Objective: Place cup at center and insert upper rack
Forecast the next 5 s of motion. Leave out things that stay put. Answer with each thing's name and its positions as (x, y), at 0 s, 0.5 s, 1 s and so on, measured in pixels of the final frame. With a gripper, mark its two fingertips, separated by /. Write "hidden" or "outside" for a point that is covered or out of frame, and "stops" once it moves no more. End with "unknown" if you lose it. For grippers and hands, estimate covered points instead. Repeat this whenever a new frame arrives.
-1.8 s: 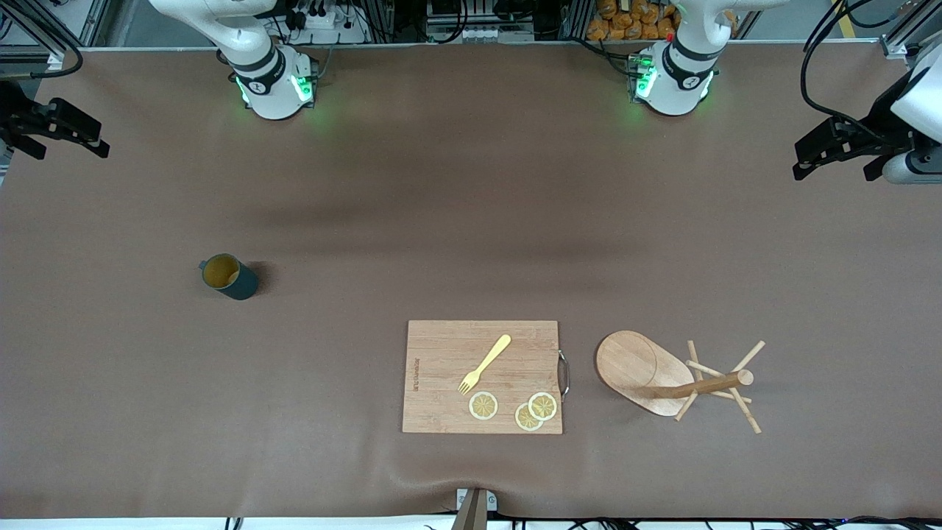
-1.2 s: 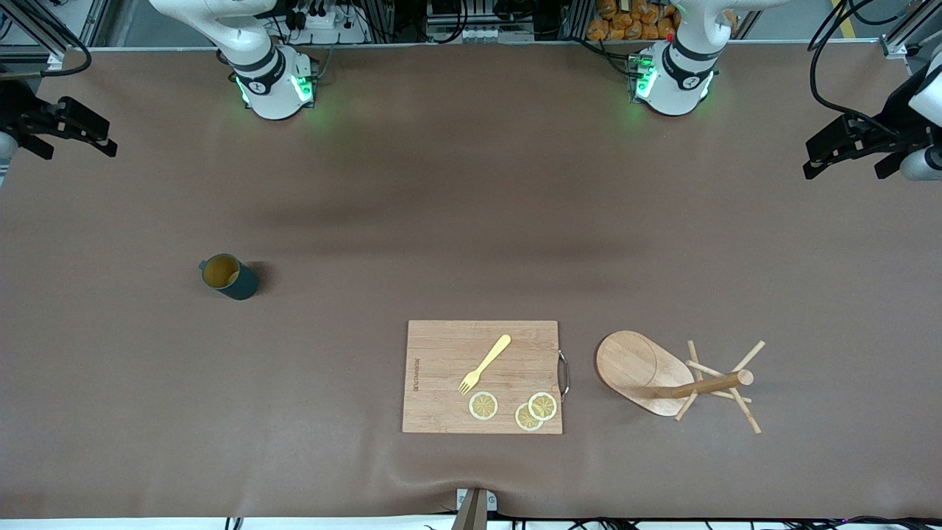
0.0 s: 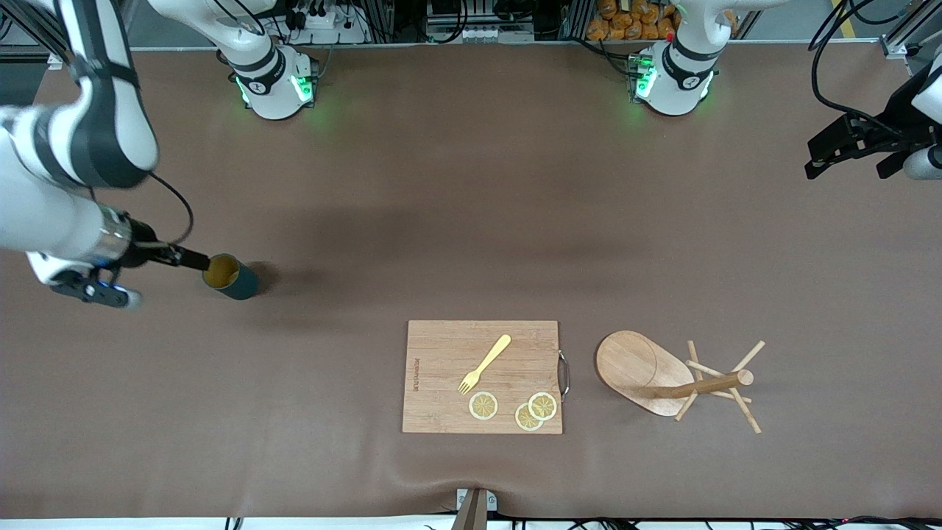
dark teal cup: (230, 275) (230, 275) (232, 276) (234, 277) (234, 278) (230, 274) (302, 243) (399, 211) hidden hidden hidden
robot's left gripper: (810, 174)/(876, 173) (811, 174)/(877, 173) (810, 174)/(876, 173) (807, 174)/(873, 173) (802, 173)/(869, 173) (800, 175)/(866, 175) (801, 175)/(867, 175) (799, 176)/(865, 176) (792, 181)/(857, 182) (784, 189)/(848, 190) (776, 194)/(840, 196)
robot's right gripper: (162, 254)/(205, 265) (200, 277)/(237, 291) (215, 266)/(247, 283) (232, 277)/(246, 285) (238, 284)/(240, 285) (235, 281)/(237, 282) (306, 251)/(307, 252) (415, 206)/(417, 207) (486, 211)/(488, 212) (499, 212)/(501, 213) (512, 207)/(513, 208)

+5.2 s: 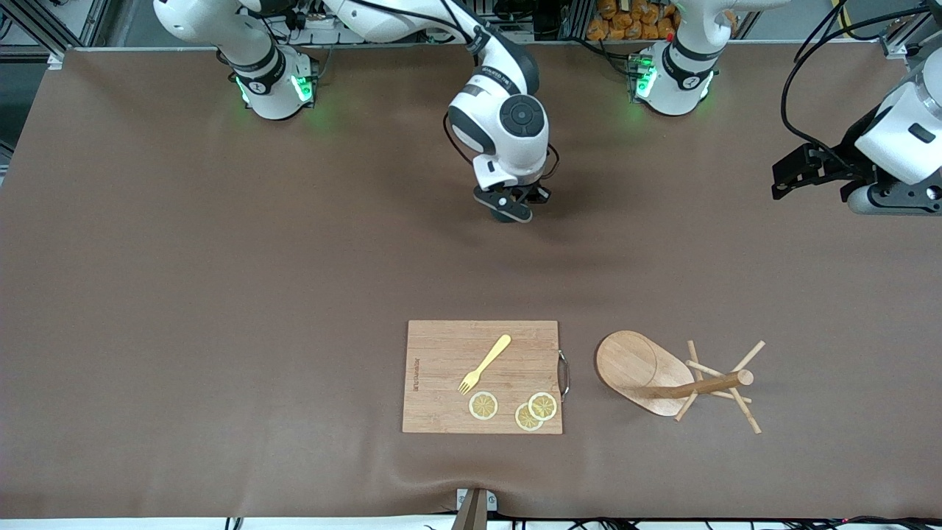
robot's left gripper: (776, 194)/(839, 196) (769, 194)/(832, 196) (761, 193)/(825, 197) (747, 191)/(810, 193) (679, 179)/(739, 171) (592, 161)/(647, 147) (510, 158)/(554, 132) (470, 166)/(502, 137) (458, 181)/(482, 151) (463, 185)/(482, 155) (471, 185)/(488, 157)
robot's right gripper: (520, 199)/(522, 200) (525, 189)/(531, 193) (515, 186)/(544, 205) (488, 193)/(526, 212) (336, 213)/(382, 226) (216, 188)/(268, 194) (136, 165)/(190, 167) (89, 151)/(143, 154) (81, 148)/(136, 152) (75, 164)/(135, 166) (67, 181)/(126, 184)

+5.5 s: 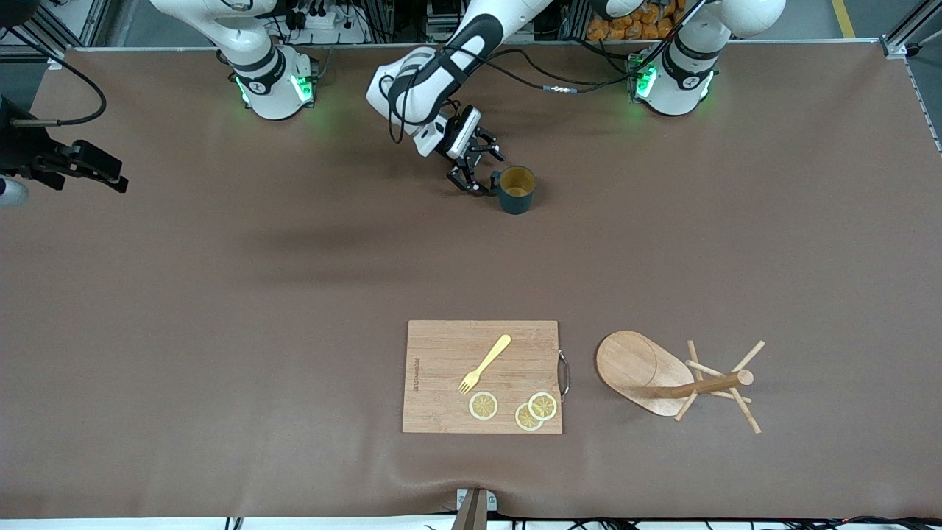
dark teal cup: (515, 190) (515, 190) (515, 190) (518, 192) (515, 198) (532, 218) (566, 239) (623, 259) (649, 274) (659, 300) (659, 329)
robot's left gripper: (486, 189)/(502, 159) (490, 189)/(505, 160) (495, 191)/(507, 168) (501, 187)/(504, 180) (495, 192)/(499, 184) (504, 206)/(509, 198) (542, 224)/(548, 215) (611, 243)/(616, 233) (644, 261)/(649, 252) (666, 289)/(668, 279) (672, 321)/(672, 310)

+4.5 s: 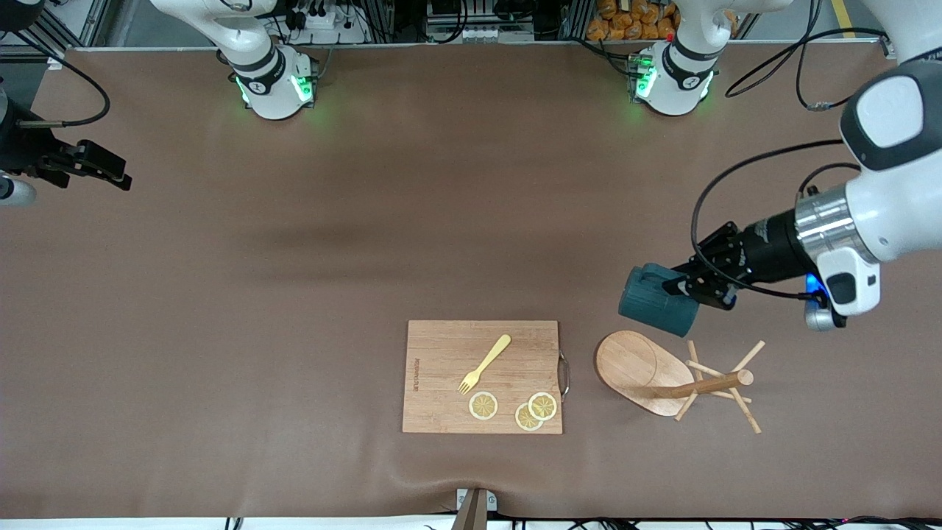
dark teal cup: (659, 300) (659, 329) (659, 357) (673, 367) (683, 375) (687, 377) (689, 373) stops
robot's left gripper: (666, 289)/(668, 279) (672, 321)/(672, 310) (675, 352)/(674, 341) (691, 363)/(688, 351) (701, 372)/(697, 360) (707, 375)/(704, 363) (705, 376)/(702, 364) (713, 377)/(709, 366) (723, 393)/(709, 352) (751, 397)/(727, 339) (769, 363)/(743, 304)

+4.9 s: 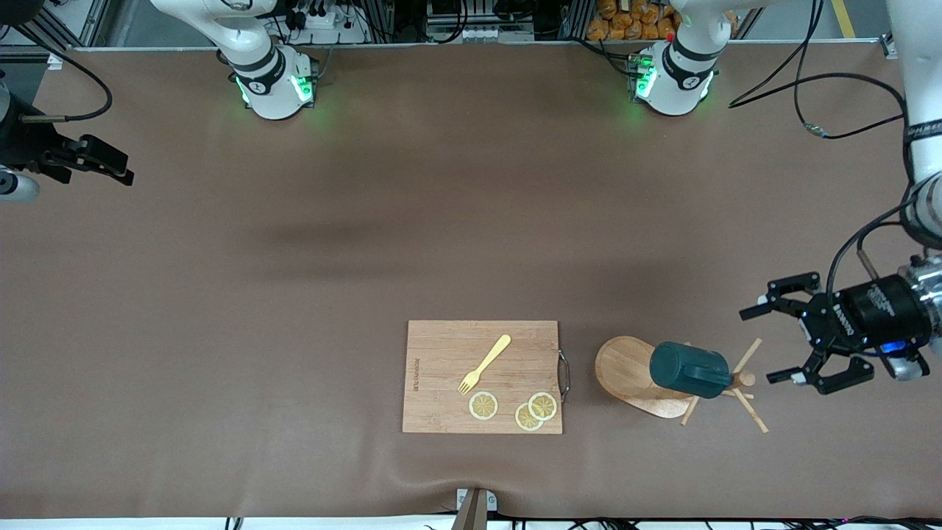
robot's left gripper: (768, 376)/(742, 317) (761, 315)/(745, 259) (709, 267)/(717, 221) (694, 254)/(716, 213) (723, 228)/(766, 201) (779, 209)/(837, 192) (823, 182)/(890, 173) (831, 196)/(896, 186) (819, 200)/(882, 190) (807, 194)/(872, 189) (800, 190)/(865, 186)

